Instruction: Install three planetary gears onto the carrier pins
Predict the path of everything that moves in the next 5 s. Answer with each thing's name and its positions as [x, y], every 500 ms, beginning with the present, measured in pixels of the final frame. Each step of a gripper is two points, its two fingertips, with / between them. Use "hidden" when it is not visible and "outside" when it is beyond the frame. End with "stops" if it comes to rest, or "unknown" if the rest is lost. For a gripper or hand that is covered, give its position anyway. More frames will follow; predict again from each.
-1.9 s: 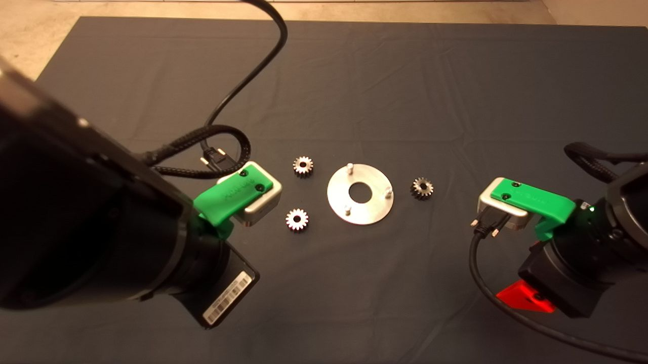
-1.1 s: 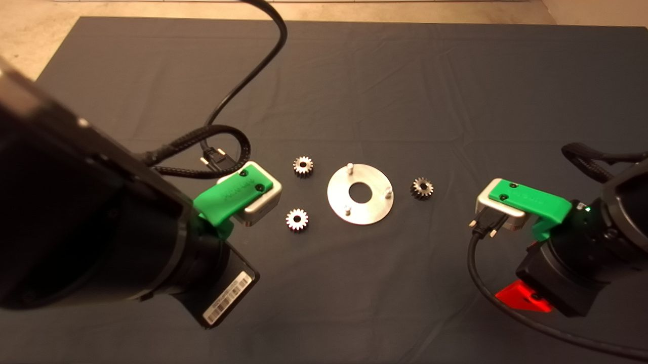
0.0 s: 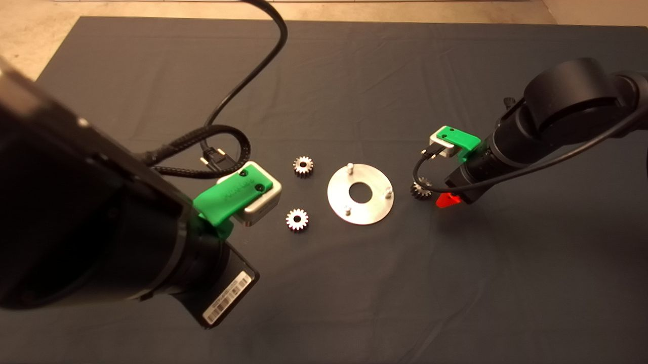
small silver gear: [422, 188] [422, 188] [422, 188] [422, 188] [422, 188] [422, 188] [422, 188] [422, 188] [422, 188] [421, 188] [420, 169]
robot's right gripper: [442, 204]/[468, 182] [437, 204]/[462, 182] [434, 204]/[459, 184] [423, 198]/[448, 179] [416, 195]/[439, 177] [416, 195]/[437, 179] [417, 196]/[435, 183] stops

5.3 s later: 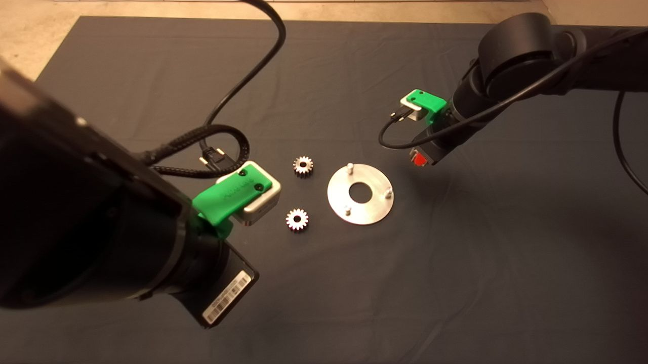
small silver gear: [419, 156] [411, 169] [409, 177] [403, 192] [395, 196] [394, 194] [392, 195] stops
robot's right gripper: [421, 162]/[433, 153] [412, 175]/[423, 166] [411, 181]/[422, 170] [405, 200]/[415, 190] [395, 201]/[405, 191] [395, 200]/[405, 189] [390, 199]/[400, 189] [386, 200]/[396, 189] [388, 195]/[397, 184] stops

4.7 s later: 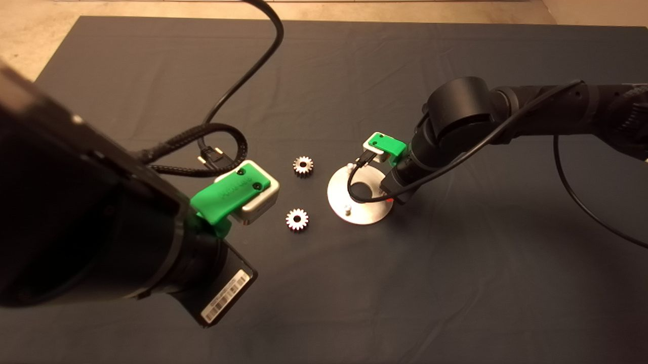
robot's left gripper: [209, 250]/[240, 277] [207, 249]/[238, 276] [207, 249]/[238, 276] [207, 249]/[237, 276] [207, 249]/[237, 276] [207, 249]/[237, 276] [207, 249]/[237, 276] [207, 249]/[237, 276] [206, 249]/[237, 275] [207, 248]/[237, 276] [250, 236]/[275, 269]
robot's right gripper: [389, 196]/[398, 185] [389, 196]/[398, 185] [388, 195]/[398, 185] [388, 201]/[397, 190] [388, 200]/[397, 190] [387, 201]/[398, 188] [386, 201]/[400, 185] [391, 209]/[405, 192] [430, 216]/[442, 195] [495, 293]/[505, 262] [517, 304]/[527, 270]

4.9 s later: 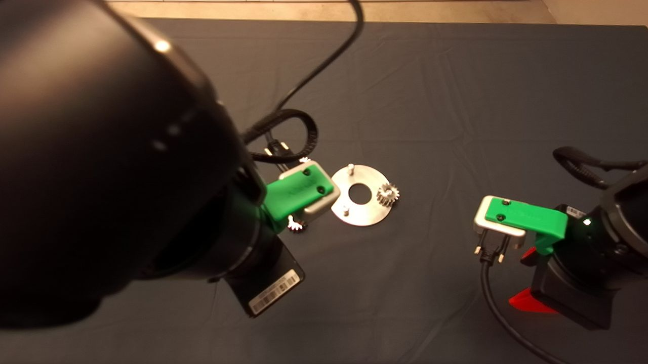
robot's left gripper: [242, 236]/[268, 269] [269, 244]/[291, 277] [295, 235]/[315, 263] [301, 211]/[320, 234] [300, 205]/[318, 225] [300, 207]/[318, 226] [299, 204]/[316, 222] [296, 206]/[313, 224] [295, 208]/[312, 225] [289, 210]/[305, 227] [284, 211]/[301, 227]
robot's right gripper: [515, 306]/[525, 272] [527, 294]/[538, 260] stops

